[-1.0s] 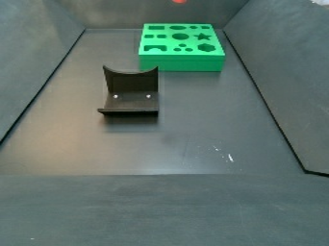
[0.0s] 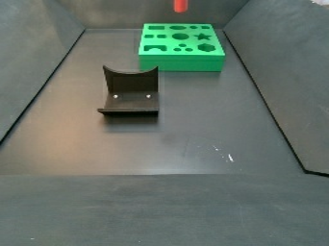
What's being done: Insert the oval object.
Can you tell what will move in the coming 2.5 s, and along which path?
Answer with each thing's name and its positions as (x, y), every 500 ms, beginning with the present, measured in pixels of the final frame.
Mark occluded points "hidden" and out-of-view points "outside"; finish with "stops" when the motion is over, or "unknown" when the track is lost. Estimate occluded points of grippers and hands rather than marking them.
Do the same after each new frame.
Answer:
red oval peg: (180, 6) (181, 5) (182, 8) (183, 13) (180, 14) (176, 14)

